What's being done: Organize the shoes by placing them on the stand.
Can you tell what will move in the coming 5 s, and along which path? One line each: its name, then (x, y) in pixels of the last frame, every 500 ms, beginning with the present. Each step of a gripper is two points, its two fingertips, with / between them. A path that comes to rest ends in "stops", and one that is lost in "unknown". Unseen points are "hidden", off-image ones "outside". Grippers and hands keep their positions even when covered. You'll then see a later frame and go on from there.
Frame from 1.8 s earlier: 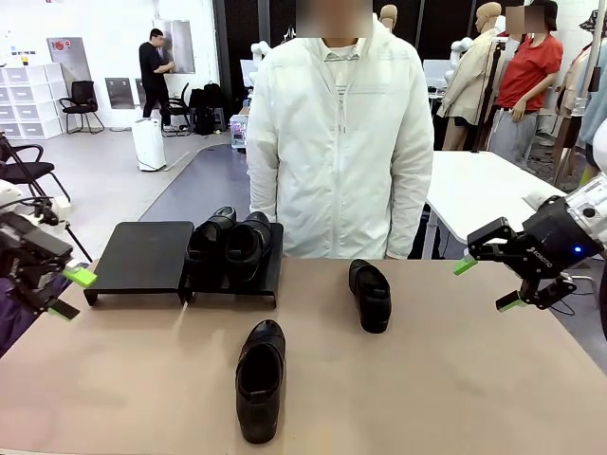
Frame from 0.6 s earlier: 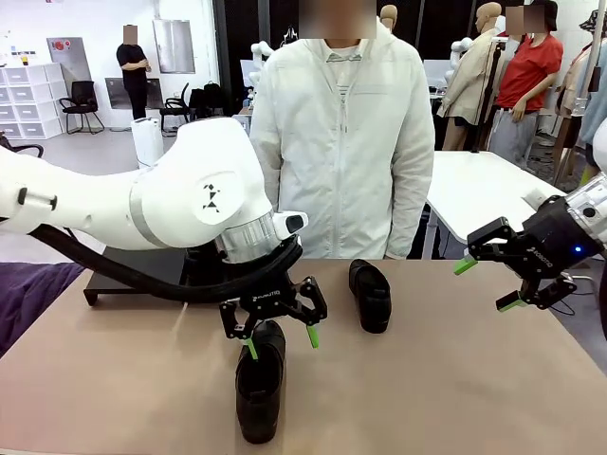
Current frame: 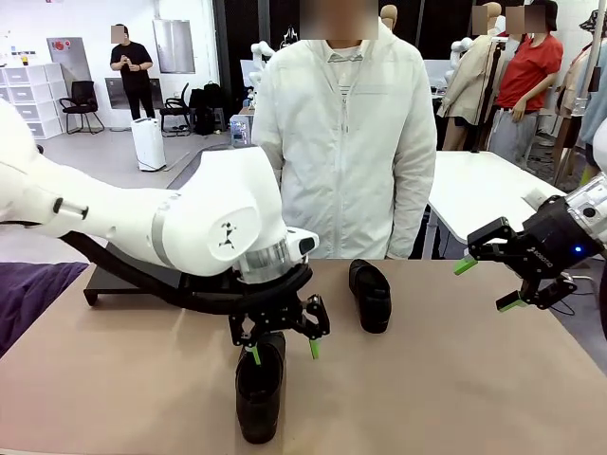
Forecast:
black leather shoe: (260, 381) (260, 381) (260, 381) (260, 381) (261, 381) (243, 352) (167, 335) (143, 340) (121, 308) (103, 270) (105, 250)
robot's left gripper: (314, 354)/(263, 358) (319, 378)/(269, 385) (317, 383)/(267, 389) (305, 388)/(278, 391) (288, 390)/(286, 390) (267, 359)/(266, 359) (180, 342)/(177, 342) (157, 352)/(155, 352) (144, 328)/(142, 328) (104, 261)/(102, 261) (114, 258)/(112, 259)

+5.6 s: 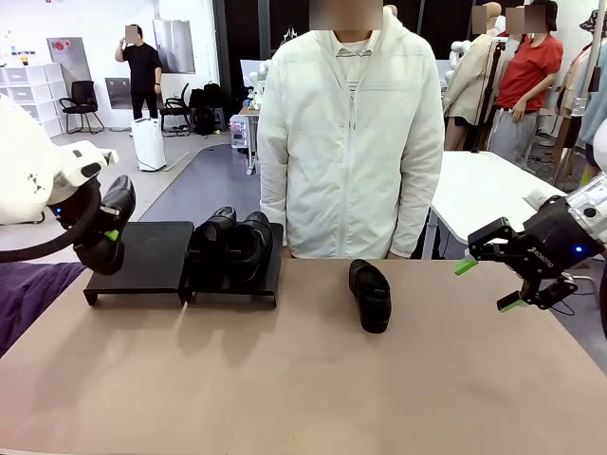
black leather shoe: (107, 226) (110, 222) (115, 232) (120, 239) (126, 246) stops
robot's left gripper: (113, 238)/(112, 238) (116, 233)/(115, 233) (122, 239)/(118, 238) (131, 236)/(108, 233) (135, 239)/(99, 235) (89, 268)/(66, 271) (81, 316)/(60, 314) stops
robot's right gripper: (496, 308)/(457, 272) (496, 308)/(457, 272) (496, 308)/(457, 272) (496, 308)/(457, 272) (496, 308)/(457, 272) (496, 308)/(457, 272) (496, 308)/(457, 272) (496, 308)/(457, 272) (496, 308)/(457, 272) (482, 296)/(441, 263) (381, 276)/(343, 267)

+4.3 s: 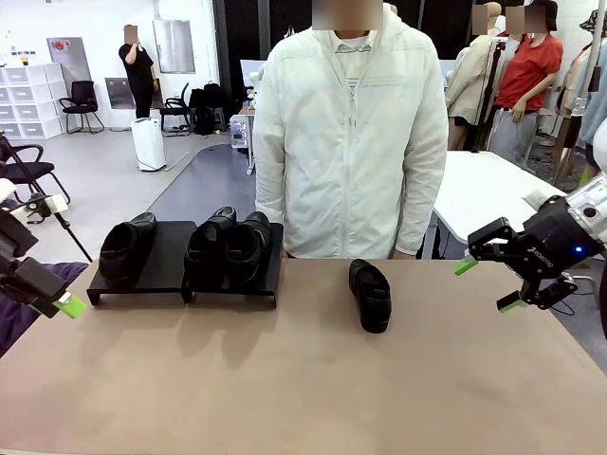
black leather shoe: (371, 296) (371, 296) (371, 296) (371, 296) (371, 296) (371, 296) (371, 295) (384, 281) (418, 274) (435, 281) (418, 288)
robot's right gripper: (496, 307)/(457, 271) (400, 276)/(361, 259) (386, 272)/(348, 266) (385, 277)/(347, 274) (375, 292)/(338, 290) (367, 294)/(344, 293) (360, 296)/(355, 296) (368, 289)/(367, 289) (413, 253)/(411, 253) (427, 272)/(425, 272) (417, 275)/(416, 275)

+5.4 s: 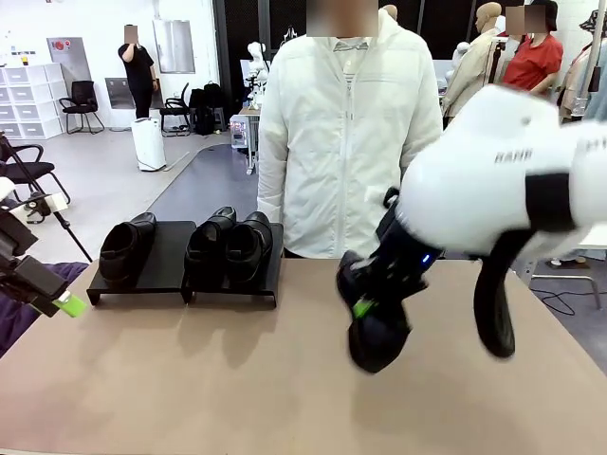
black leather shoe: (373, 312) (298, 361) (284, 371) (274, 381) stops
robot's left gripper: (78, 312)/(57, 311) (78, 312)/(57, 311) (78, 312)/(57, 311) (78, 312)/(57, 311) (78, 312)/(57, 311) (77, 312)/(57, 311) (77, 312)/(57, 311) (77, 312)/(57, 311) (77, 312)/(57, 311) (213, 291)/(178, 296) (220, 292)/(183, 297)
robot's right gripper: (359, 315)/(357, 315) (280, 362)/(278, 362) (264, 371)/(263, 370) (271, 369)/(250, 364) (316, 329)/(275, 312) (451, 303)/(415, 273) (477, 304)/(444, 272) stops

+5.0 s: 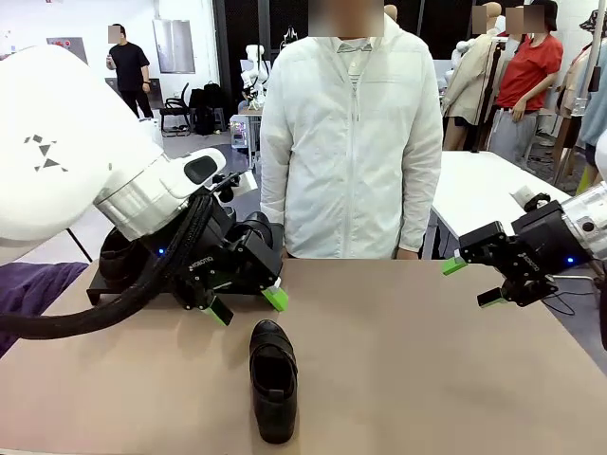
black leather shoe: (274, 381) (274, 381) (274, 381) (274, 381) (274, 381) (274, 381) (274, 381) (272, 380) (284, 374) (237, 302) (172, 249)
robot's left gripper: (220, 292)/(183, 297) (248, 298)/(206, 307) (223, 315)/(174, 317) (218, 348)/(165, 350) (269, 366)/(218, 379) (268, 369)/(220, 384) (263, 379)/(230, 390) (254, 383)/(245, 386) (264, 377)/(261, 378) (232, 304)/(230, 304) (79, 225)/(77, 225)

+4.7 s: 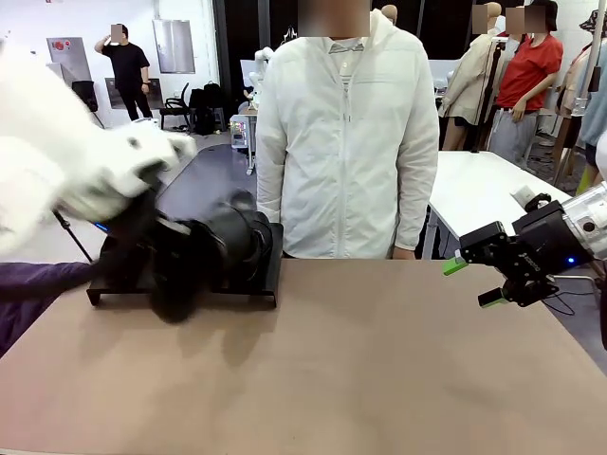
black leather shoe: (200, 256) (154, 244) (122, 232) (150, 215) (156, 215) (159, 229) (159, 232) (160, 241) (161, 246) stops
robot's left gripper: (173, 252)/(171, 251) (62, 229)/(60, 229) (90, 232)/(88, 232) (134, 212)/(132, 212) (138, 216)/(136, 216) (143, 234)/(142, 234) (144, 237)/(142, 237) (144, 244)/(142, 245) (155, 237)/(136, 239) (161, 212)/(125, 215) (120, 212)/(95, 225)

